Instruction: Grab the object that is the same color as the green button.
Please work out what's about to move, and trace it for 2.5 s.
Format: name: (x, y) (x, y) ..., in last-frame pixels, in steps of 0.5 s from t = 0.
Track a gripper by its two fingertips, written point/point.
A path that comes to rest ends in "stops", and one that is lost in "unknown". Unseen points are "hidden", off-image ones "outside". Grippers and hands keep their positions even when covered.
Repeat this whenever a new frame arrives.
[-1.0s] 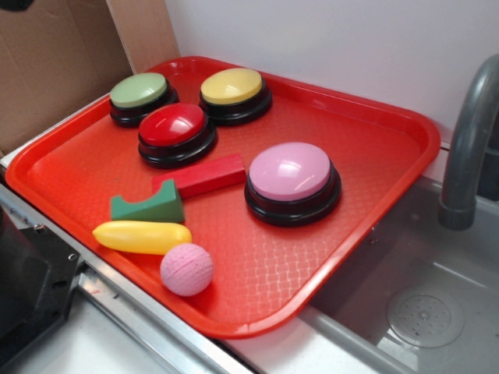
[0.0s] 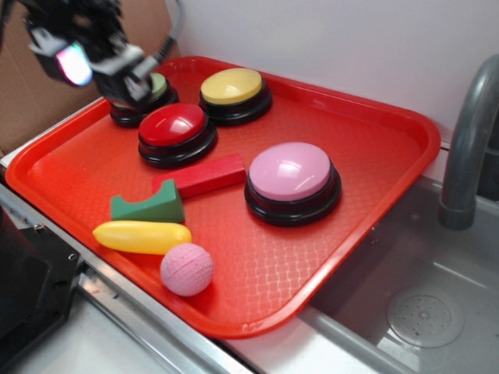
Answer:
green arch block: (148, 206) (148, 206) (148, 206) (140, 209) (127, 195) (104, 164)
robot's right gripper: (92, 85)/(140, 99) (136, 155)/(188, 170) (144, 189)/(196, 205) (157, 206)/(199, 217) (153, 204)/(186, 215) (118, 144)/(149, 154)

